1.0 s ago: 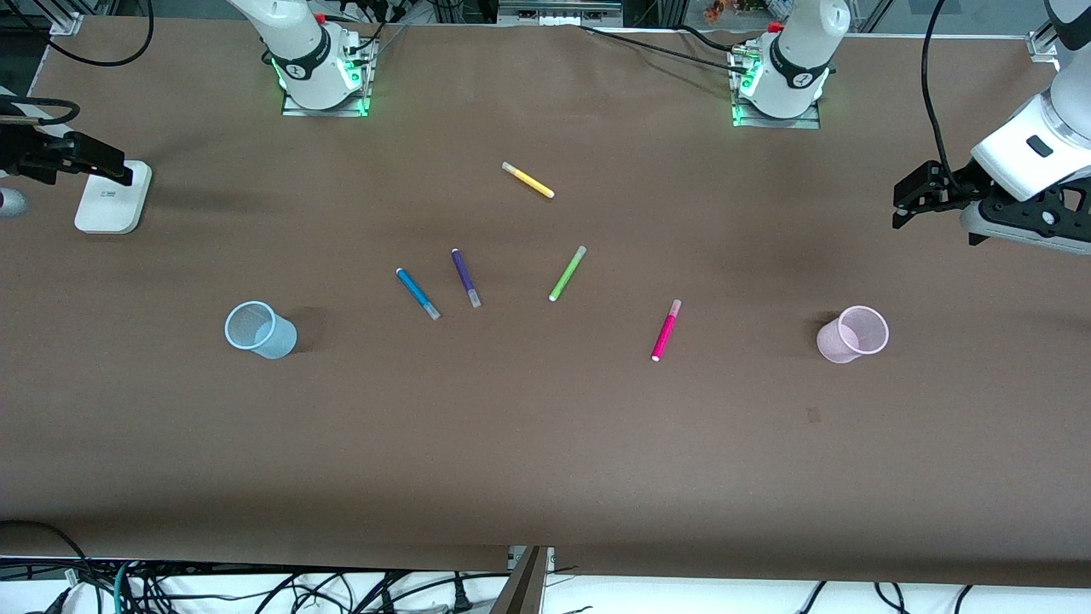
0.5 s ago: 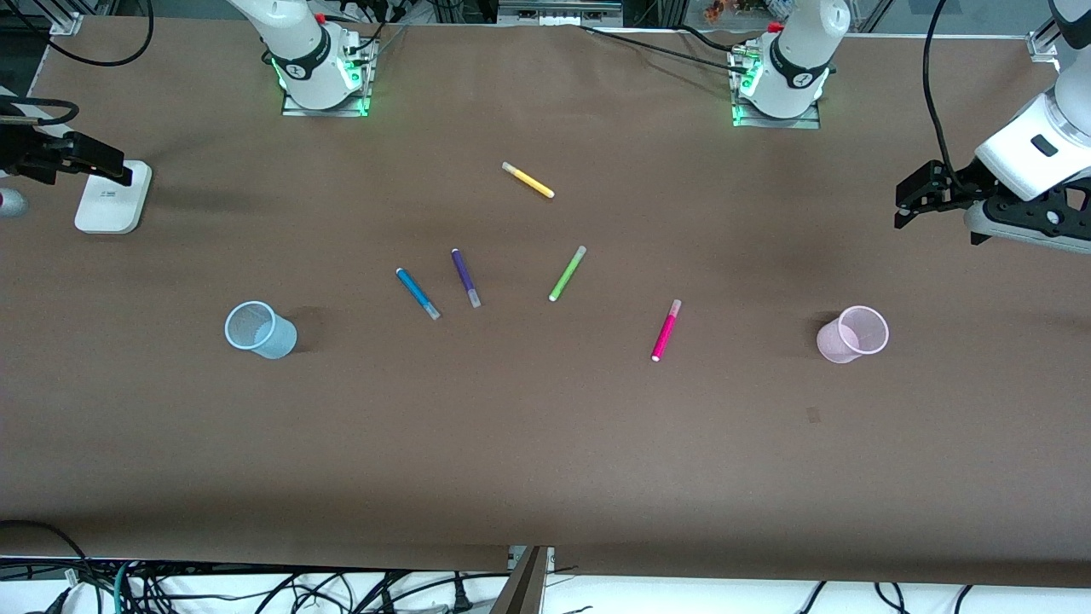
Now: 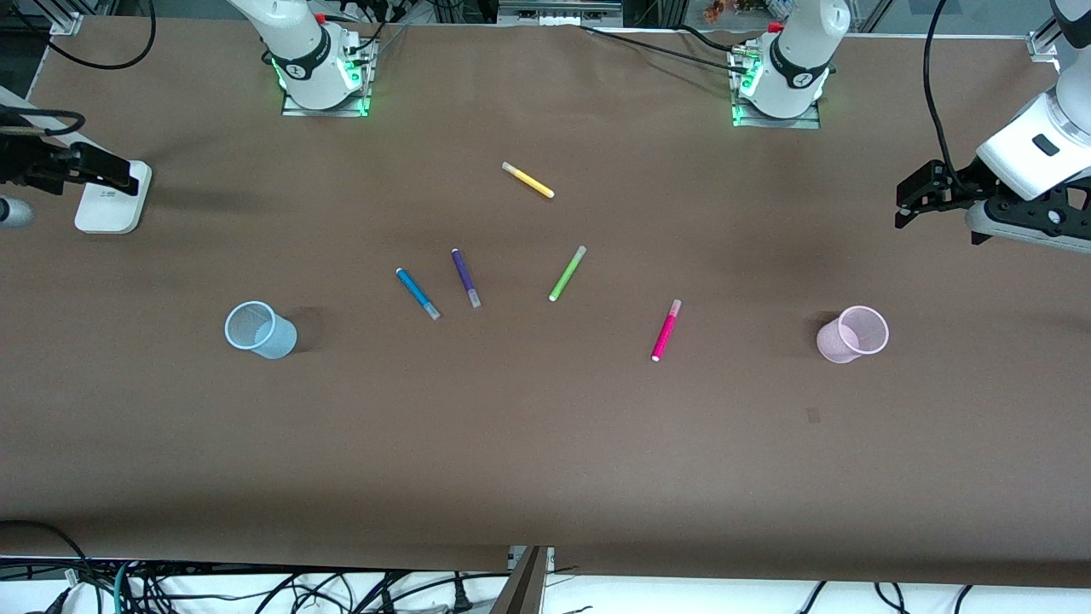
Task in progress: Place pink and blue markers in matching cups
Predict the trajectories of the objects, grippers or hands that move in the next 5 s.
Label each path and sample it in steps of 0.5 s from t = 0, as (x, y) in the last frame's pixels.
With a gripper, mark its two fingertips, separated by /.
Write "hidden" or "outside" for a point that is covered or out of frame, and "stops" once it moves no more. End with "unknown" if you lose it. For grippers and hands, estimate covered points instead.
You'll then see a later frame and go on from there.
robot's left gripper: (900, 222)/(970, 237) (837, 232)/(901, 252) (719, 293)/(770, 314) (670, 308)/(714, 328) (659, 308)/(694, 323) (672, 316)/(680, 319) (736, 301)/(745, 305) (892, 280)/(901, 287) (925, 300)/(932, 308) (916, 304)/(923, 312) (905, 302)/(920, 323)
robot's right gripper: (65, 189)/(134, 190) (132, 222)/(194, 218) (218, 275)/(276, 264) (308, 314)/(358, 295) (356, 329)/(401, 307) (380, 345)/(421, 320) (402, 341)/(440, 316) (403, 331)/(440, 305) (407, 322)/(440, 299) (424, 312)/(430, 308) (420, 327)/(426, 322)

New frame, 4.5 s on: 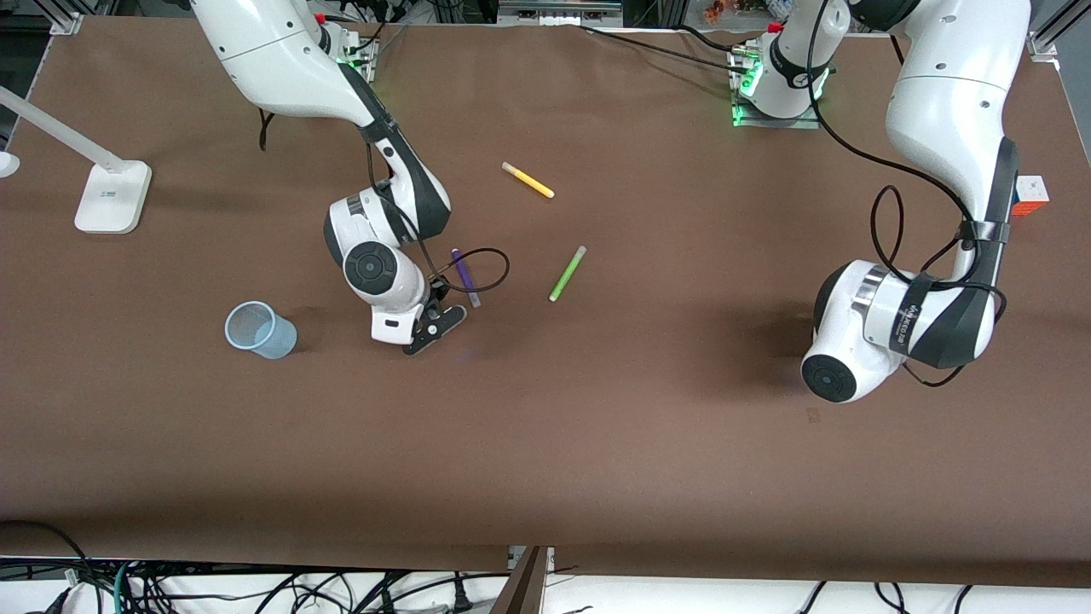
blue marker: hidden hidden hidden (278, 337) (255, 331) stops
robot's left gripper: (917, 304)/(923, 312) (905, 303)/(918, 320) (881, 303)/(920, 347) (834, 299)/(895, 325) (867, 285)/(935, 300) (862, 228)/(931, 239) (870, 224)/(937, 234) stops
robot's right gripper: (423, 312)/(431, 307) (424, 324)/(430, 319) (334, 343)/(340, 336) (284, 346)/(288, 338) (270, 345)/(273, 336) (263, 334)/(265, 325) (267, 333)/(268, 324) (257, 341)/(260, 311) (219, 356)/(231, 306) (176, 336)/(200, 292) (145, 277)/(197, 254)

